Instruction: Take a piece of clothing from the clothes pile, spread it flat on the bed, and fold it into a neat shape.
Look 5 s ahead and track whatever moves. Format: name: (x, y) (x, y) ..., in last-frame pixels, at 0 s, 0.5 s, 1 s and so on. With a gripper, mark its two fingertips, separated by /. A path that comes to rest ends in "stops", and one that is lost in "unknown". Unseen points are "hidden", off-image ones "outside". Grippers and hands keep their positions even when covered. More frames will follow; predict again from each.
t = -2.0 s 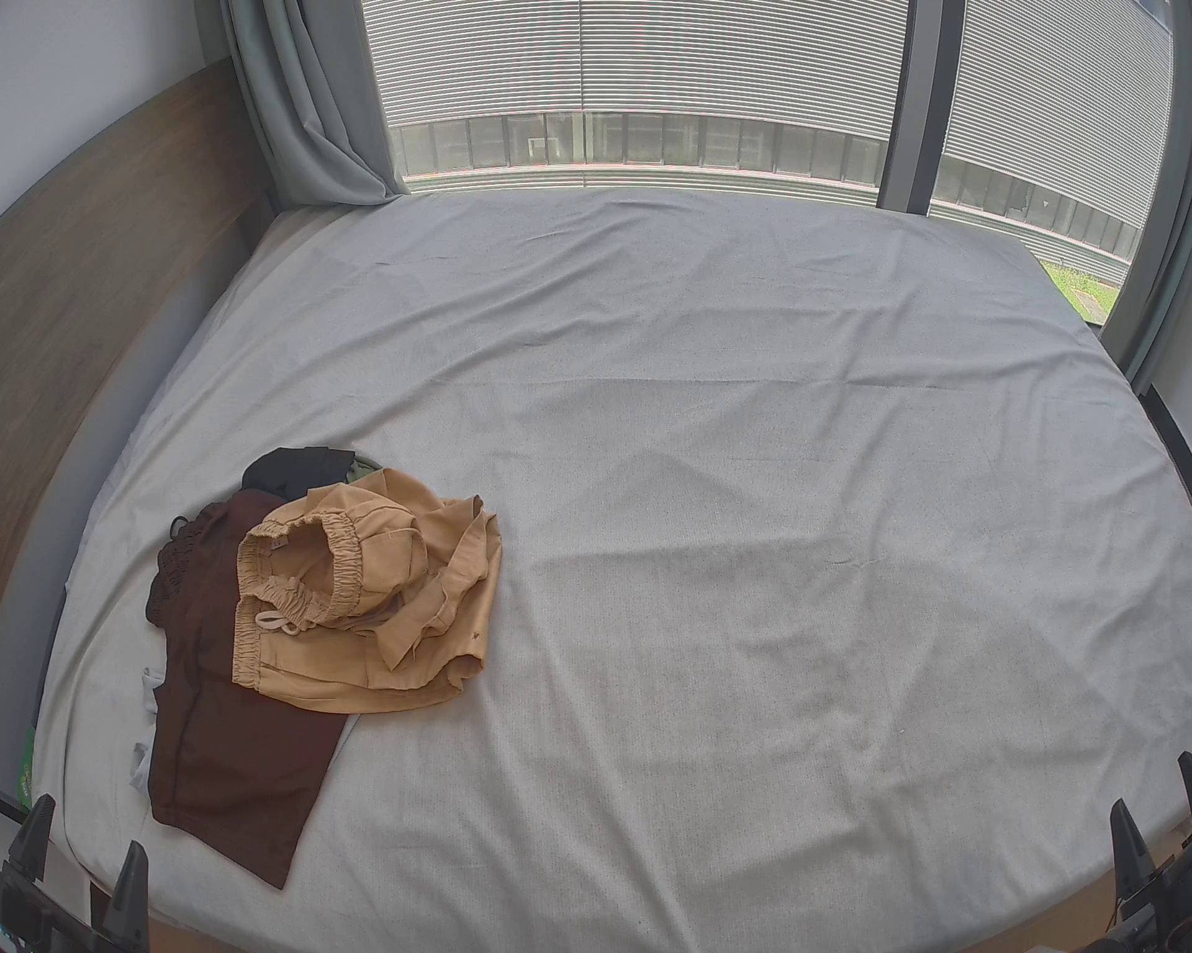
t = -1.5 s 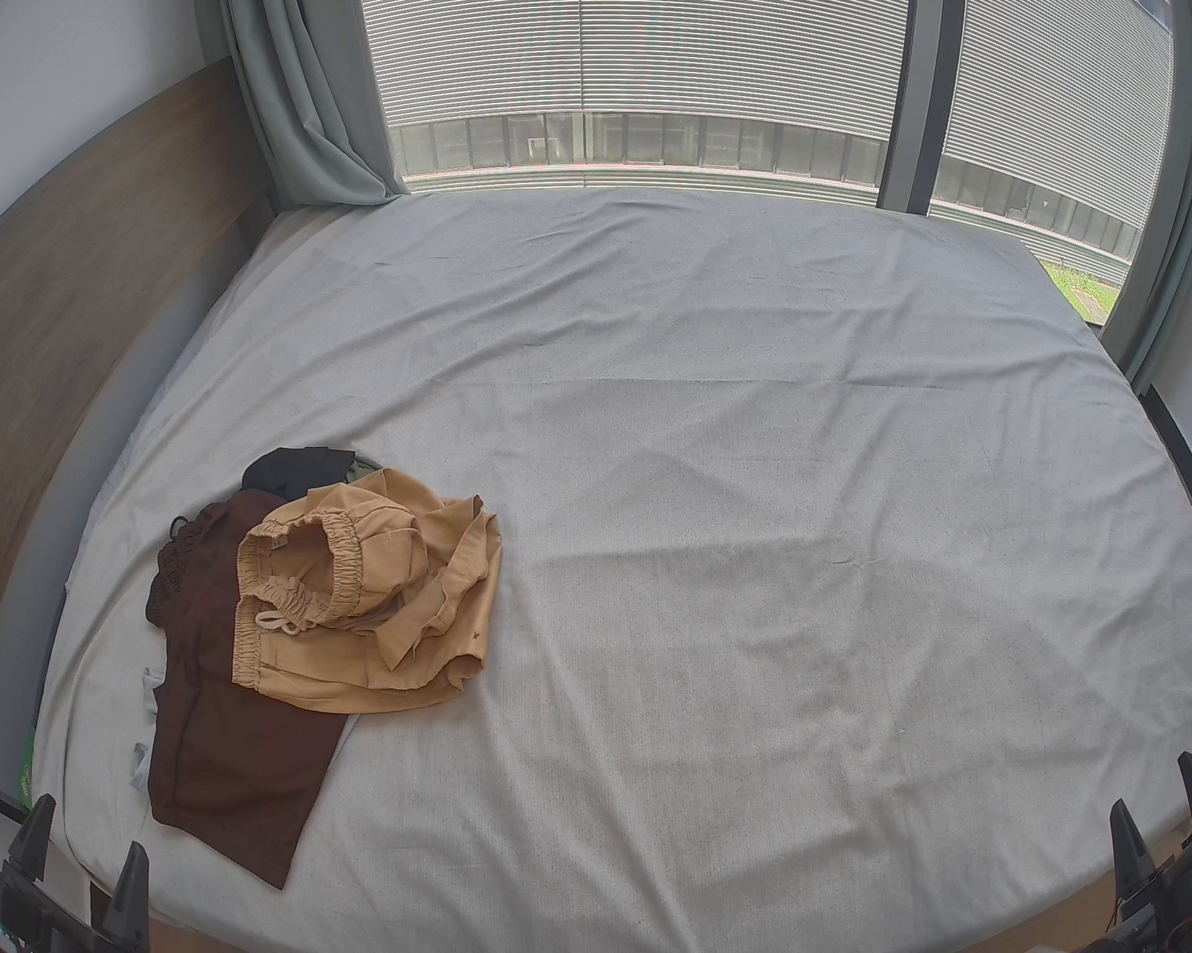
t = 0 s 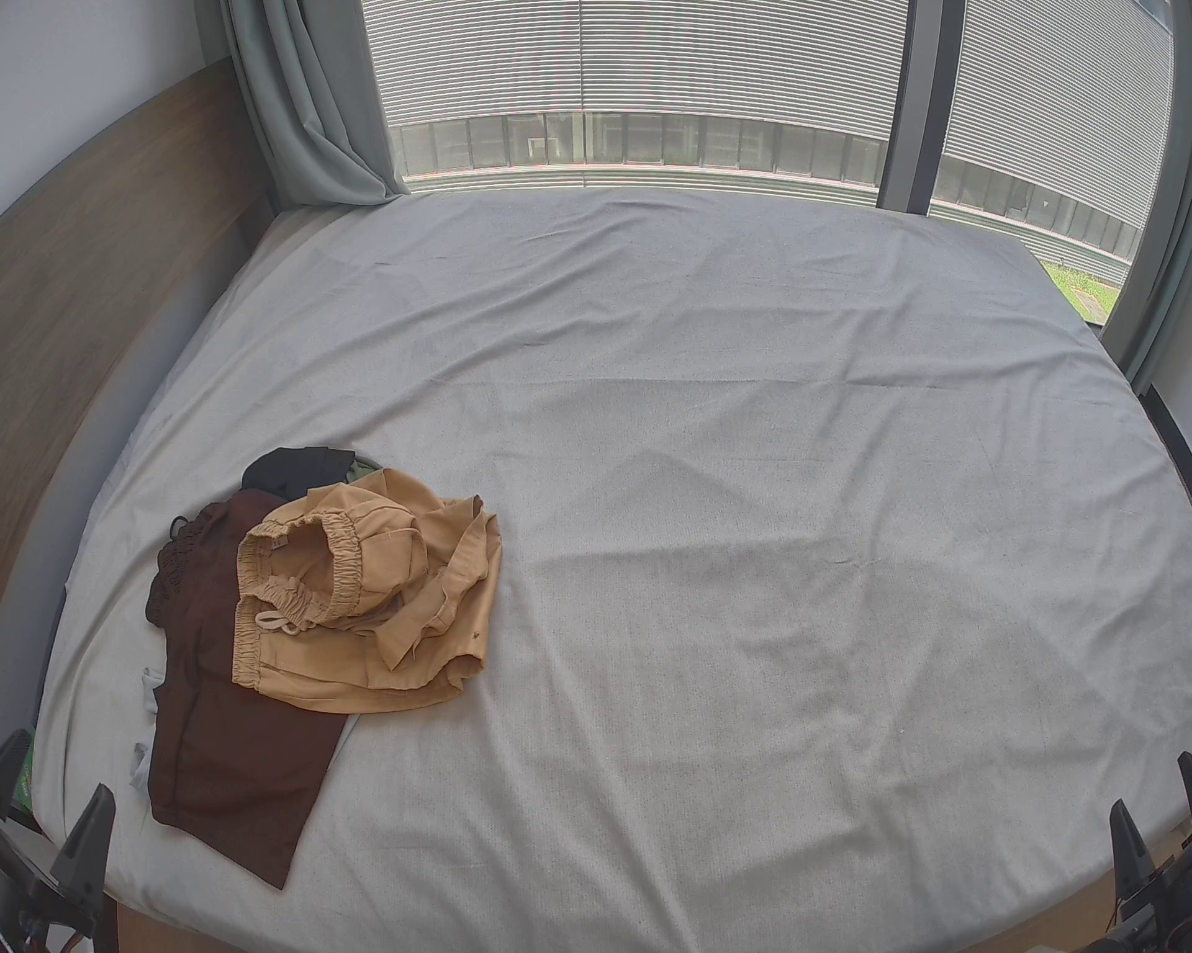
robot's left gripper: (30, 734)/(106, 789) (65, 729)/(129, 777) (85, 697)/(142, 728) (108, 670)/(167, 689) (126, 645)/(185, 654) (149, 618)/(211, 612) (186, 606)/(251, 595) (218, 592)/(284, 579) (240, 581)/(306, 565) (262, 574)/(328, 554) (291, 566)/(356, 546)

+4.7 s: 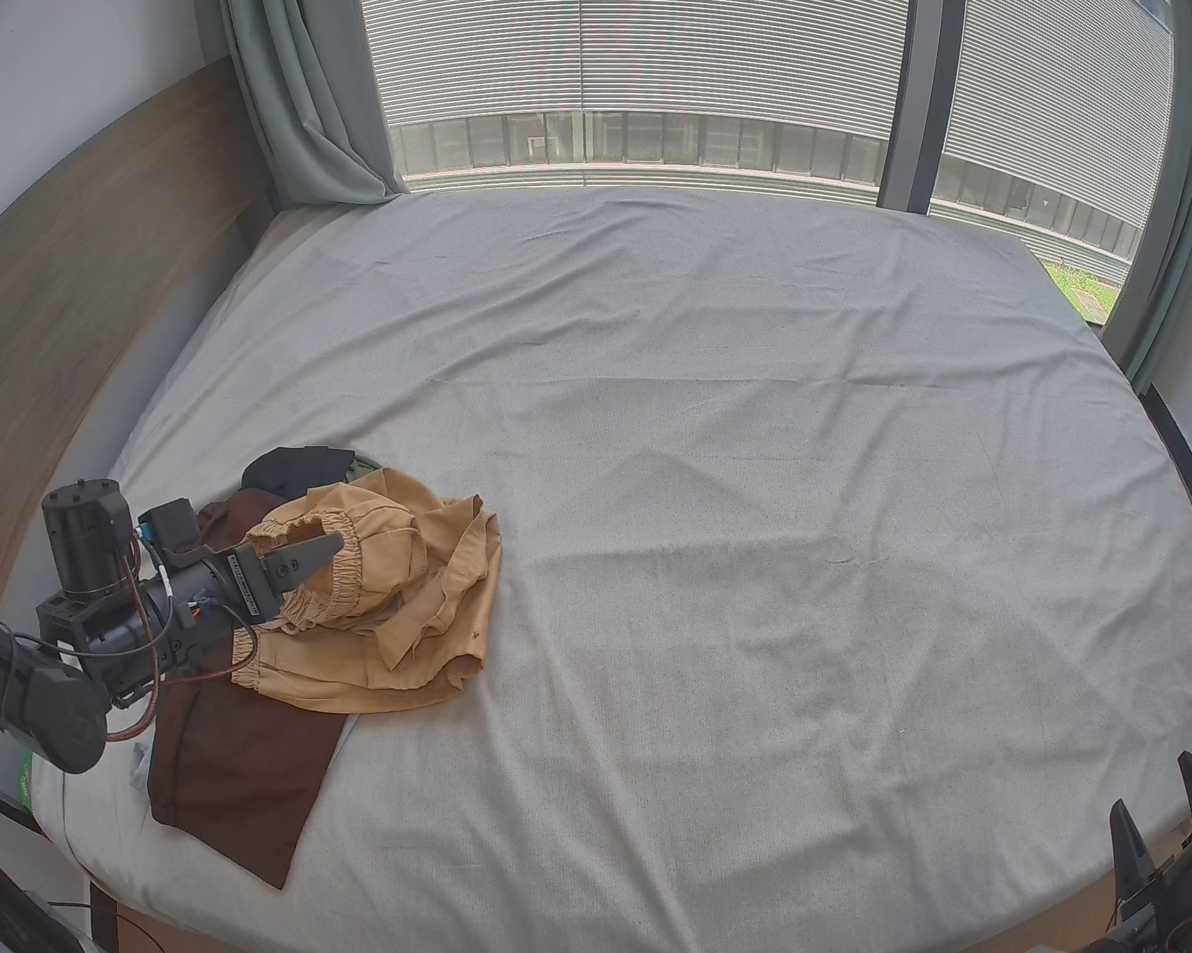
tan drawstring shorts: (369, 594) (369, 594) (369, 594) (369, 593) (370, 592) (370, 591) (372, 590) (376, 592) (382, 595) (393, 601) (405, 606)
robot's left gripper: (273, 563)/(339, 543) (302, 563)/(367, 543) (325, 550)/(386, 523) (341, 546)/(402, 519) (358, 539)/(412, 513) (380, 533)/(383, 531) (365, 542)/(368, 540) (339, 568)/(341, 567) (329, 589)/(332, 588) (358, 622)/(360, 623) (379, 636)/(381, 638)

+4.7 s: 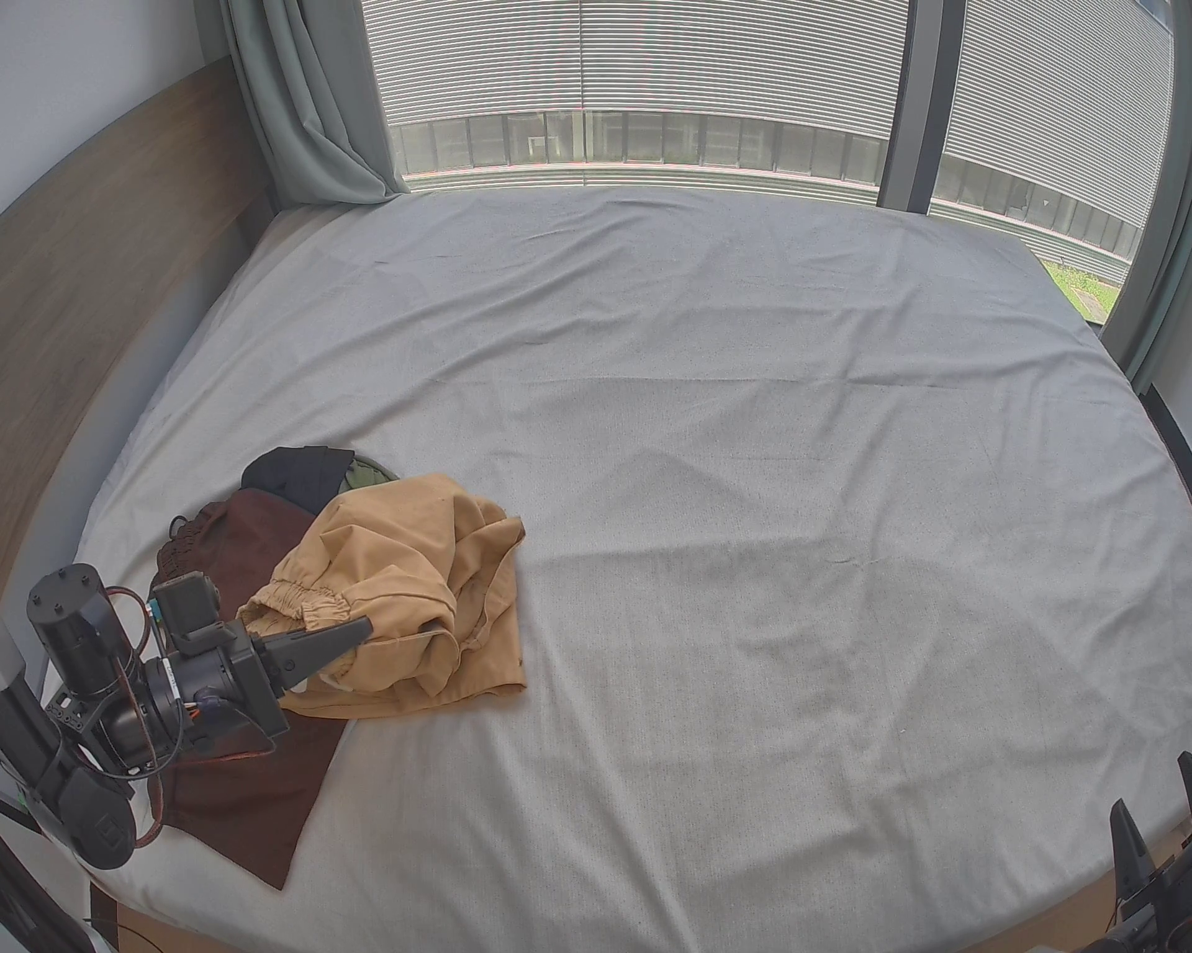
tan drawstring shorts: (397, 603) (410, 609) (455, 614) (500, 619) (546, 626) (588, 647) (615, 670) (723, 692) (920, 676) (773, 709) (682, 729)
robot's left gripper: (366, 627)/(368, 628) (395, 641)/(397, 643) (432, 618)/(435, 619) (521, 574)/(524, 574) (601, 589)/(605, 590) (689, 625)/(693, 626) (781, 681)/(786, 682) (922, 647)/(928, 648) (1066, 400)/(1074, 395) (707, 522)/(711, 520) (627, 607)/(631, 607)

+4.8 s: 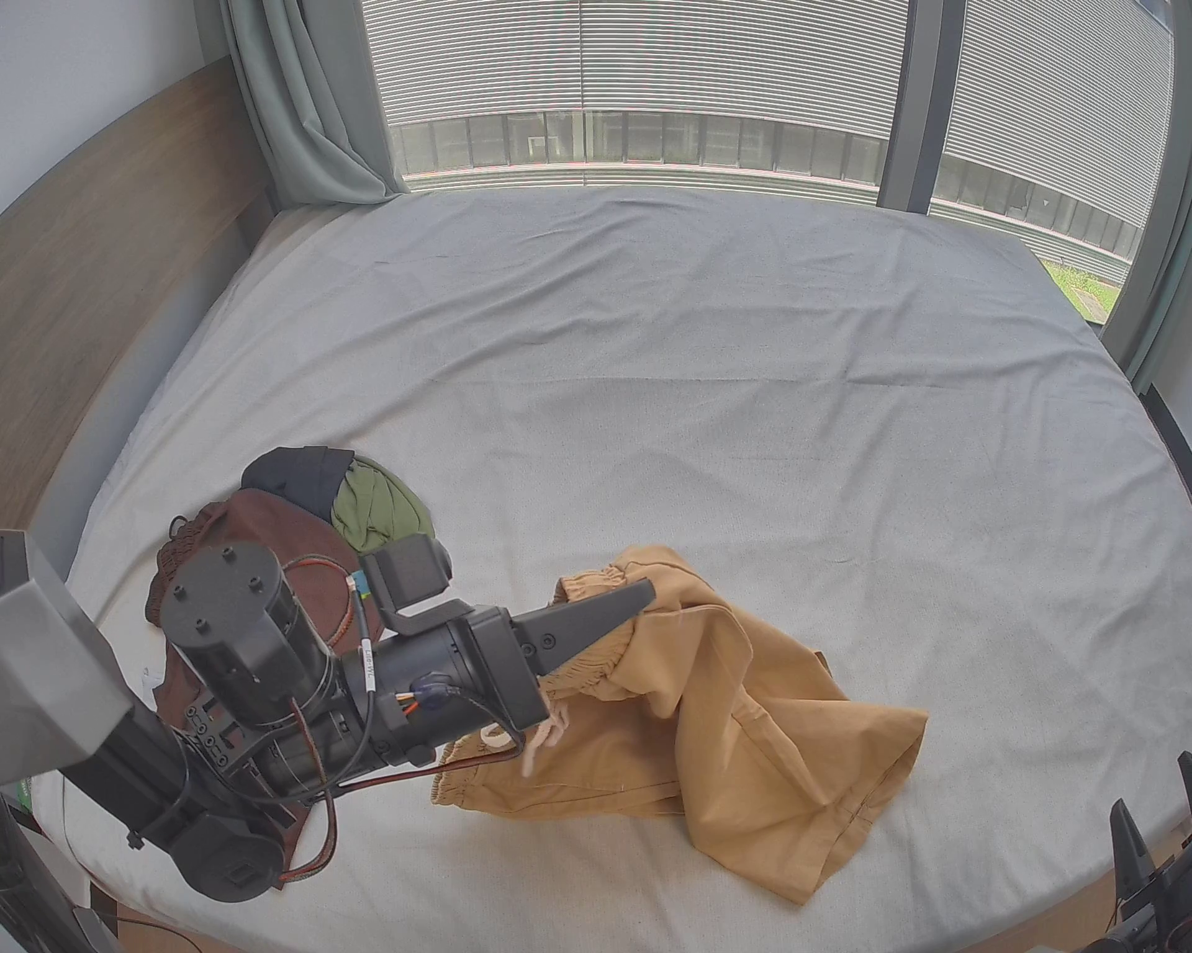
tan drawstring shorts: (685, 730) (676, 728) (663, 726) (653, 731) stops
robot's left gripper: (642, 593)/(646, 592) (593, 606)/(597, 605) (472, 597)/(475, 597) (426, 605)/(429, 604) (418, 622)/(421, 622) stops
robot's right gripper: (1120, 801)/(1182, 755) (1120, 801)/(1182, 755) (1119, 801)/(1182, 755) (1120, 801)/(1182, 755) (1119, 801)/(1182, 754) (1119, 801)/(1182, 755) (1190, 733)/outside (1147, 670)/(1191, 628) (1074, 704)/(1124, 655) (1016, 744)/(1062, 680) (966, 740)/(1010, 678)

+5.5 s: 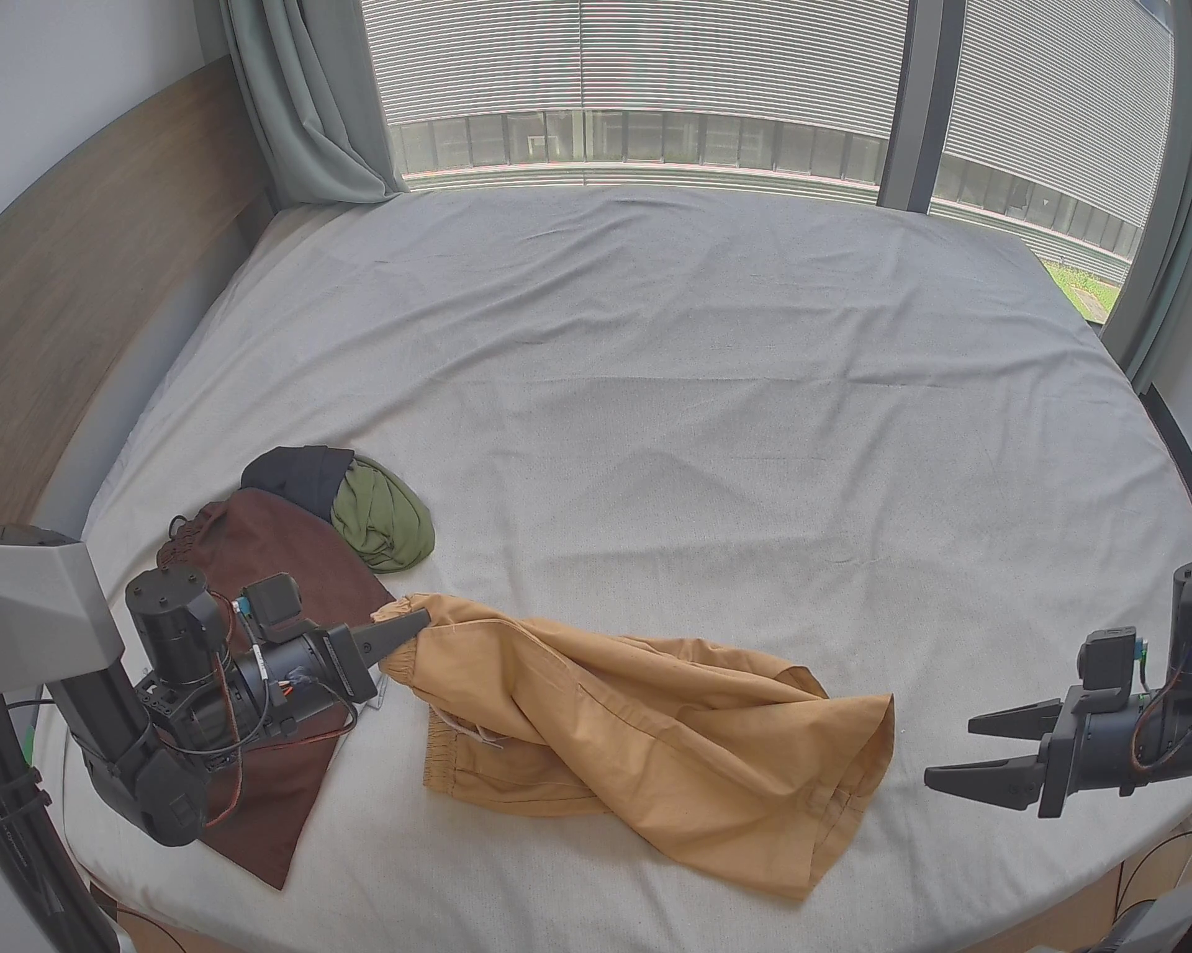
robot's right gripper: (928, 771)/(971, 721) (899, 764)/(946, 718) (875, 786)/(925, 747) (856, 795)/(908, 759) (835, 796)/(887, 762) (816, 806)/(868, 772) (796, 826)/(848, 794) (782, 839)/(834, 806) (778, 820)/(817, 795) (805, 786)/(808, 784) (856, 679)/(858, 678)

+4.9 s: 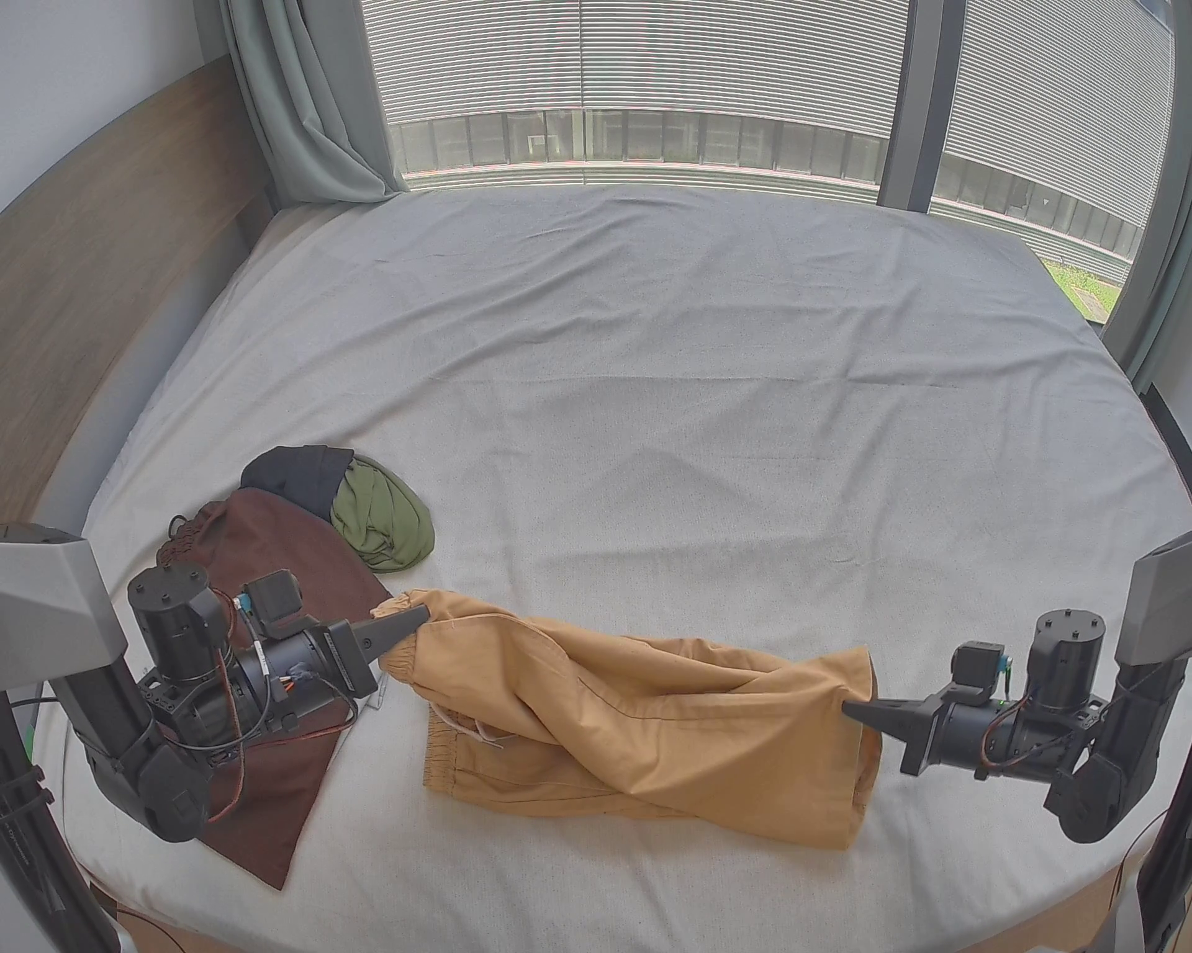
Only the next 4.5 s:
robot's left gripper: (423, 614)/(426, 614) (420, 609)/(423, 609) (419, 607)/(422, 607) (413, 604)/(416, 604) (413, 604)/(416, 603) (413, 602)/(416, 602) (413, 601)/(416, 600) stops
robot's right gripper: (844, 705)/(847, 703) (891, 591)/(894, 591) (876, 635)/(879, 634) (836, 730)/(839, 728) (829, 729)/(841, 724) (802, 716)/(847, 699) (771, 741)/(817, 716) (779, 741)/(817, 714) (790, 718)/(820, 696) (787, 718)/(810, 701)

